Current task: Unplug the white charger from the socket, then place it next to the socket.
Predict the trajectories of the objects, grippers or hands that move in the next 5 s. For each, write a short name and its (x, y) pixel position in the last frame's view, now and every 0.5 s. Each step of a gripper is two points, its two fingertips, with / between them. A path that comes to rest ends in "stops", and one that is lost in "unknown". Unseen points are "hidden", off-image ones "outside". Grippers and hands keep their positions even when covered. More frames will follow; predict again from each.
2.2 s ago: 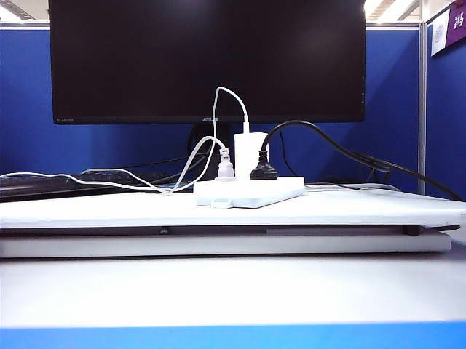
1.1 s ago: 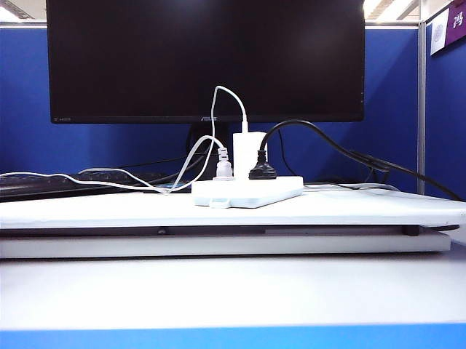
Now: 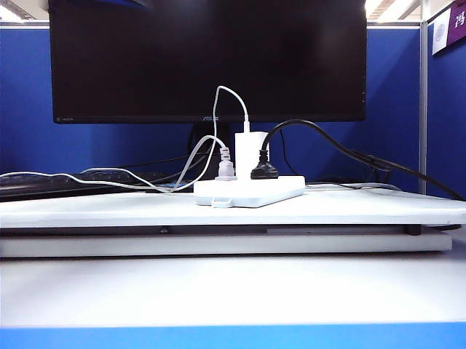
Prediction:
robot's left gripper: (150, 7)/(150, 7) (218, 57)/(218, 57) (208, 81)/(208, 81) (207, 84)/(207, 84) (207, 84)/(207, 84) (208, 85)/(208, 85) (228, 115)/(228, 115) (236, 144)/(236, 144) (229, 164)/(229, 164) (231, 164)/(231, 164) (221, 152)/(221, 152)
robot's right gripper: outside (284, 73)/(285, 73) (256, 100)/(274, 110) (249, 120)/(267, 128) (240, 136)/(259, 141) (245, 140)/(257, 141) (242, 141)/(252, 142) stops

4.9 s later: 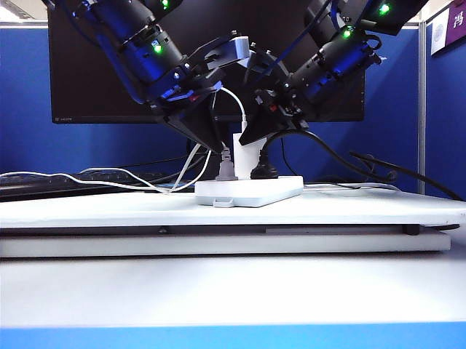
robot's left gripper: (225, 150)/(225, 150) (219, 161)/(219, 161) (227, 159)/(227, 159) (222, 177)/(222, 177) (224, 179)/(224, 179) (224, 179)/(224, 179) (224, 179)/(224, 179) (227, 182)/(227, 182) (231, 180)/(232, 180) (234, 181)/(234, 181) (239, 181)/(239, 181)

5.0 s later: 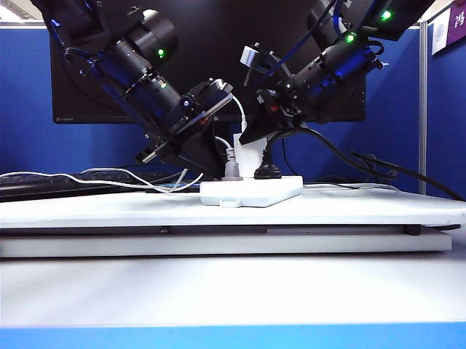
white charger: (251, 155) (252, 154) (252, 153) (253, 151) (254, 147) (255, 144) (253, 138) (248, 121) (237, 86) (241, 71) (233, 66)
white power strip: (251, 190) (252, 190) (253, 189) (254, 187) (257, 184) (258, 183) (260, 178) (262, 178) (267, 190) stops
robot's left gripper: (239, 182)/(239, 182) (240, 184)/(240, 184) (240, 184)/(240, 184) (241, 183)/(241, 183) (245, 185)/(245, 185) (245, 184)/(245, 184) (247, 182)/(247, 182) (247, 181)/(247, 181) (252, 185)/(252, 185) (252, 184)/(252, 184) (243, 178)/(243, 178)
robot's right gripper: (235, 136)/(244, 138) (233, 132)/(243, 135) (234, 131)/(244, 134) (233, 126)/(243, 129) (233, 122)/(243, 124) (233, 117)/(243, 120) (232, 108)/(242, 111) (231, 102)/(241, 107) (220, 50)/(229, 56) (230, 41)/(239, 48) (241, 45)/(251, 52)

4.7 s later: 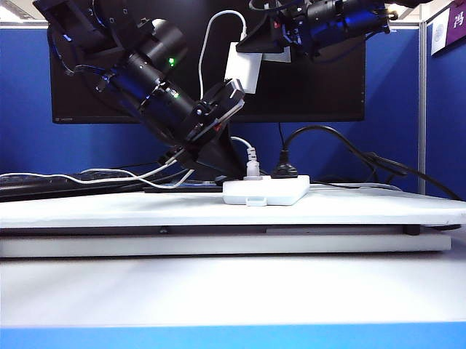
white charger: (243, 68) (226, 64) (210, 61) (190, 91) (169, 139) (163, 151) (159, 160) (159, 171) (171, 179) stops
white power strip: (267, 190) (266, 190) (265, 190) (265, 190) (264, 190) (263, 191) (258, 191) stops
robot's left gripper: (252, 184)/(252, 184) (234, 127)/(234, 127) outside outside outside outside outside outside outside outside outside
robot's right gripper: (240, 45)/(249, 51) (241, 40)/(251, 48) (218, 44)/(227, 57) (175, 49)/(185, 69) (168, 124)/(180, 142) (143, 129)/(156, 148) (141, 131)/(157, 148) (153, 141)/(175, 160) (163, 92)/(193, 118) (193, 72)/(194, 73) (187, 164)/(188, 164)

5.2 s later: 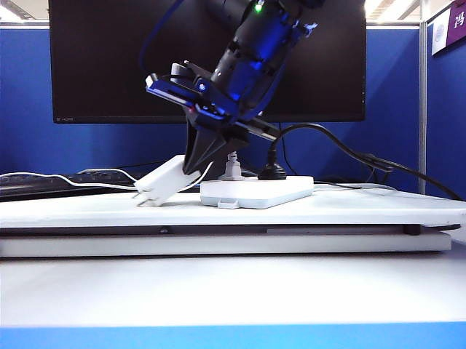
robot's right gripper: (181, 169)/(182, 170) (179, 123)/(180, 123) outside outside outside (362, 73)/(363, 73) (388, 163)/(389, 163) (392, 171)/(393, 171) (393, 174)/(394, 174) (412, 219)/(414, 219) (460, 133)/(461, 133)

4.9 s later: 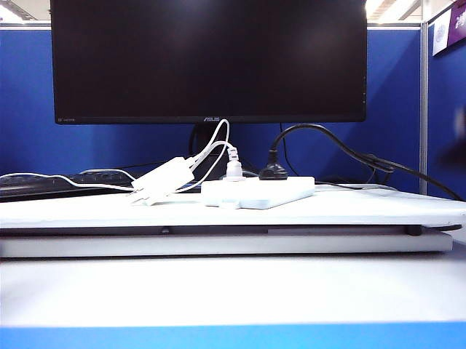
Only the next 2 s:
robot's right gripper: (445, 150)/(446, 150) outside outside outside outside

